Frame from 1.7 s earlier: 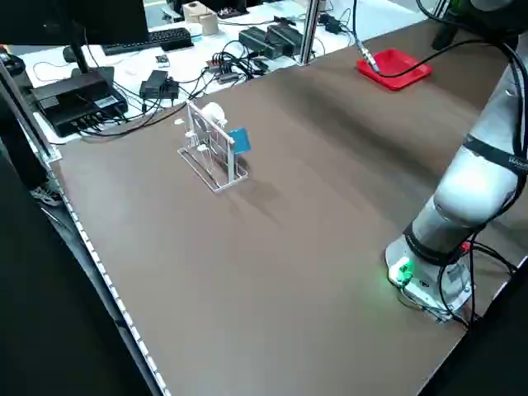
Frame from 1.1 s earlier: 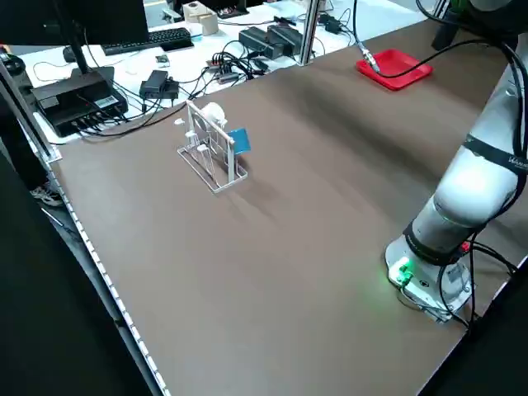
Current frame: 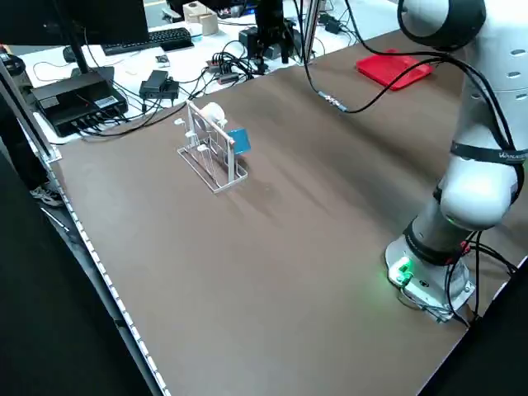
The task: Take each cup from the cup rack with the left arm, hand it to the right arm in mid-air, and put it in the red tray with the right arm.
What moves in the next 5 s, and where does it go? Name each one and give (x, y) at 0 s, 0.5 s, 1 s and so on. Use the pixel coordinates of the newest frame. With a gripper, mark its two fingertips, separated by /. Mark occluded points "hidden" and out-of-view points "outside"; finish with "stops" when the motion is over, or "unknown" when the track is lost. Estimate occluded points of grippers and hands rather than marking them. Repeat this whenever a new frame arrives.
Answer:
robot's left gripper: (283, 64)/(262, 73) (276, 88)/(251, 93) (264, 110)/(237, 115) (257, 122)/(230, 128) (254, 127)/(227, 133) (253, 130)/(226, 136) (252, 132)/(224, 138) (251, 133)/(226, 138) (250, 135)/(226, 139) stops

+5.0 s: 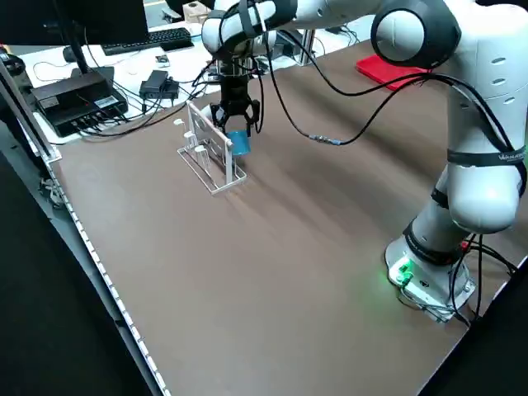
blue cup: (238, 143) (239, 139) (240, 135) (243, 125) (253, 103) (263, 81) (309, 48) hidden hidden hidden hidden
robot's left gripper: (247, 137)/(226, 140) (247, 136)/(226, 139) (248, 133)/(227, 136) (250, 124)/(228, 127) (253, 103)/(230, 104) (270, 77)/(247, 80) (312, 42)/(294, 57) outside/(339, 19) outside outside outside

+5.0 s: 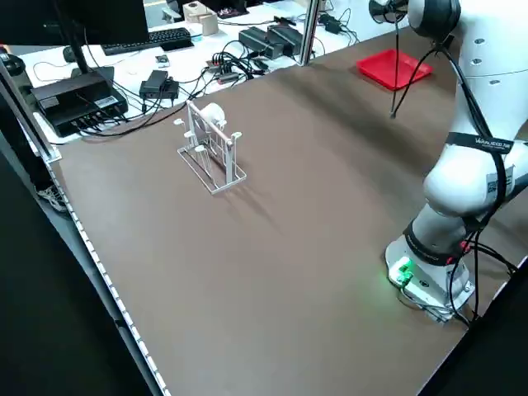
robot's left gripper: outside outside outside outside outside outside/(389, 1) outside/(389, 0) outside/(387, 1) outside outside/(348, 6) (329, 21)/(318, 45)
robot's right gripper: outside outside outside outside outside outside outside outside outside (392, 2)/(393, 0) (388, 25)/(388, 24)

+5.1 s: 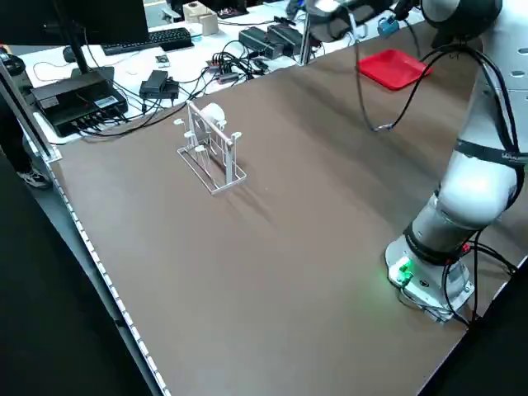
robot's left gripper: (325, 26)/(312, 49) (291, 53)/(270, 65) (252, 65)/(230, 70) (231, 86)/(211, 89) (232, 100)/(210, 98) (229, 106)/(205, 101) (227, 112)/(202, 107) (225, 116)/(201, 109) (224, 119)/(200, 111) (224, 120)/(201, 113) (223, 122)/(201, 115)
robot's right gripper: (389, 25)/(388, 24) (394, 38)/(394, 38) (397, 49)/(396, 48) (403, 56)/(403, 56) (405, 59)/(401, 59) (407, 57)/(399, 57) (411, 48)/(403, 48) (423, 20)/(414, 18) (428, 18)/(420, 16) (438, 4)/(430, 4) outside

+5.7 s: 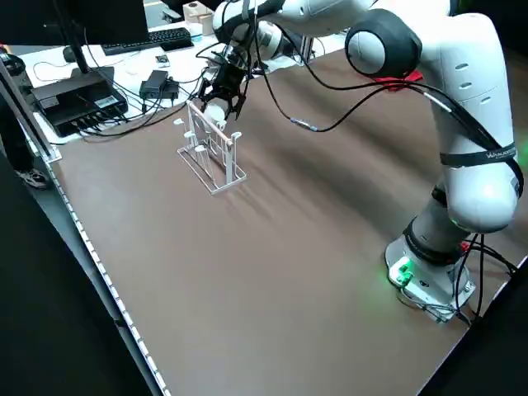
white cup: (211, 118) (214, 106) (217, 93) (224, 81) (276, 73) (312, 59) (341, 42) (368, 32) hidden hidden hidden
robot's left gripper: (222, 121)/(202, 114) (221, 118)/(200, 111) (220, 105)/(199, 98) (234, 83)/(213, 77) (288, 70)/(270, 73) (324, 47)/(309, 59) (342, 28)/(336, 45) (364, 16)/(366, 31) outside/(379, 9) outside (387, 0)/(402, 8)

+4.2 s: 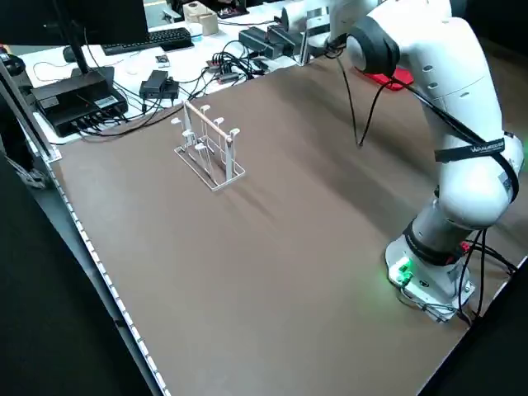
robot's left gripper: outside/(379, 7) outside/(399, 5) outside/(404, 5) outside/(405, 3) outside/(407, 3) outside/(406, 6) outside/(408, 3) outside/(407, 4) outside/(388, 14) (364, 2)/(369, 23) (350, 16)/(349, 36)
robot's right gripper: outside outside outside (413, 1)/outside (411, 6)/outside (412, 1)/outside (409, 3)/outside (403, 19)/(404, 17) (398, 32)/(398, 30) (394, 46)/(393, 45) (394, 57)/(393, 56)

